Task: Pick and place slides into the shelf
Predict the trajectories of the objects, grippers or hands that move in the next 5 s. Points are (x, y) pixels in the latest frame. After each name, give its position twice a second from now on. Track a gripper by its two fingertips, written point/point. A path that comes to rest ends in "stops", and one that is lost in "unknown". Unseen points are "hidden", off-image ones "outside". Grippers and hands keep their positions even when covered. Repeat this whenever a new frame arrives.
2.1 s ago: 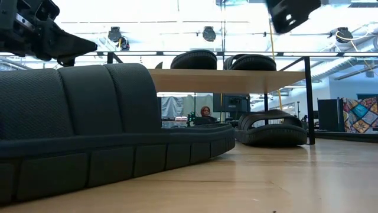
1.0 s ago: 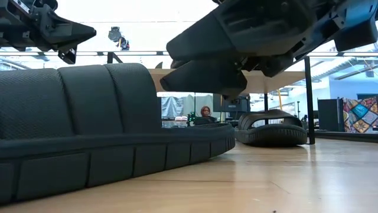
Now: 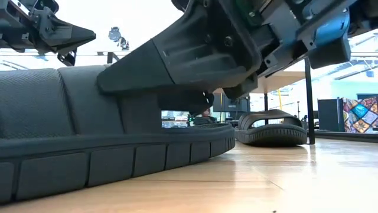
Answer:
black slide sandal: (99, 133) (134, 88) (164, 22) (167, 19) (173, 17) (181, 16) (184, 16) (164, 17) (149, 24) (151, 62) (154, 99)
robot's left gripper: (95, 34)/(94, 33) (93, 40)/(93, 39) (78, 31)/(76, 30) (110, 21)/(100, 21) (140, 12)/(113, 26) outside (153, 6)/(152, 7) (130, 2)/(130, 2) (123, 31)/(122, 31) (157, 55)/(157, 55) (143, 90)/(143, 90)
robot's right gripper: (111, 80)/(116, 98) (133, 23)/(132, 24) outside outside outside outside outside outside outside outside outside

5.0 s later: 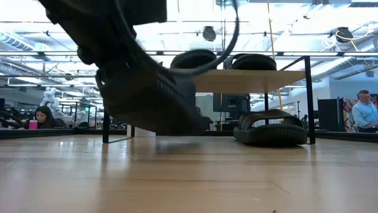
black slide sandal: (154, 99) (165, 109) (175, 118) (177, 122) (178, 126) (179, 129) (179, 129) (180, 129) (183, 129) stops
robot's left gripper: (143, 90)/(143, 90) (156, 103)/(156, 103) (165, 119)/(165, 119) (166, 122)/(174, 130) (158, 120)/(171, 134) (165, 86)/(171, 92) (186, 99)/(186, 99) (179, 140)/(179, 140) (182, 147)/(182, 147) (188, 146)/(188, 146) outside

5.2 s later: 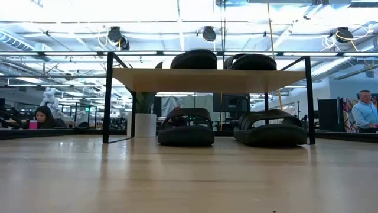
robot's left gripper: outside outside outside (122, 3)/(122, 3) (113, 12)/(113, 12) (98, 15)/(98, 15) (86, 19)/(86, 19) (97, 43)/(97, 43) (84, 58)/(84, 58) (81, 56)/(81, 56) (81, 57)/(81, 56)
robot's right gripper: outside outside outside (271, 6)/(271, 6) (283, 17)/(283, 17) (301, 6)/(301, 6) (311, 11)/(311, 11) (310, 24)/(310, 24) (311, 34)/(311, 35) (314, 48)/(314, 48) (310, 56)/(310, 56)

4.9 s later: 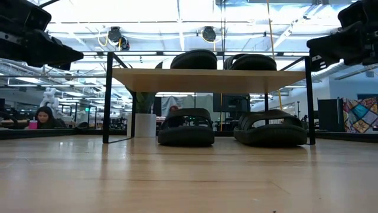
robot's left gripper: (81, 57)/(81, 57) (82, 62)/(82, 62) (83, 67)/(82, 67) stops

